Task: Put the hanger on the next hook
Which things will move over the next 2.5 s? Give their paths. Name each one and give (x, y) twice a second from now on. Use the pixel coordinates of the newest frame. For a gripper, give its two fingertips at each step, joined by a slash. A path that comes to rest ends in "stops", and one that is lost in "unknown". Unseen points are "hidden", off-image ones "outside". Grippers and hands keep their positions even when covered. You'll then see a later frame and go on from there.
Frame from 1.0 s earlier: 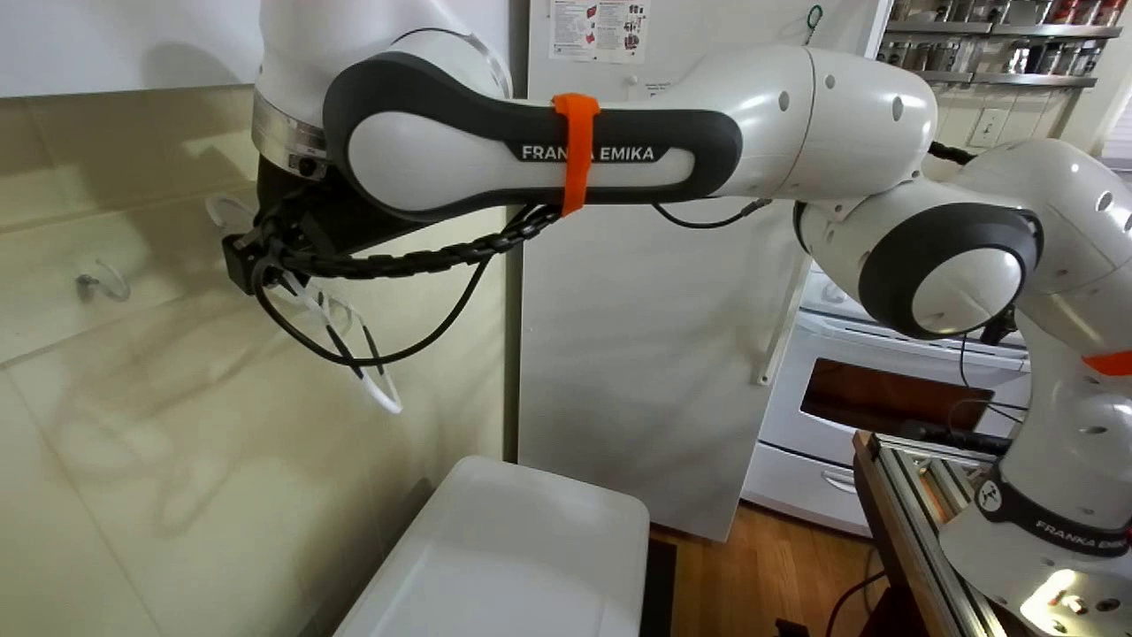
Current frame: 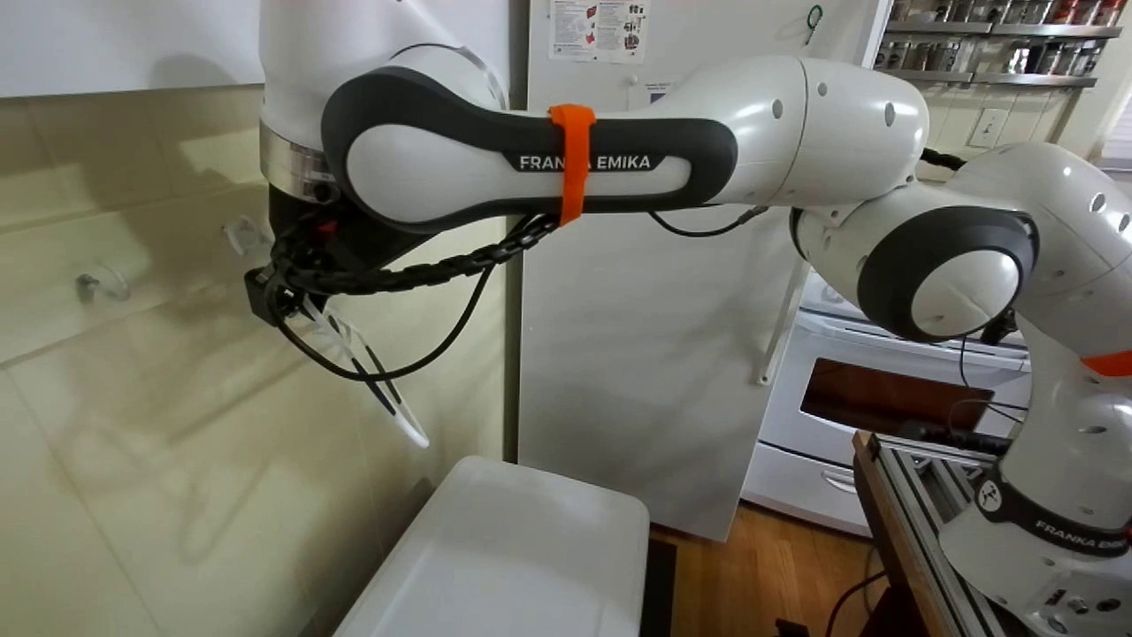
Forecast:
white plastic hanger: (348, 350) (329, 369) (308, 386) (281, 392) stops
gripper: (313, 314)/(309, 317) (341, 306)/(302, 329) (350, 295)/(276, 330) (331, 291)/(245, 321) (312, 285)/(221, 313) (305, 281)/(214, 306)

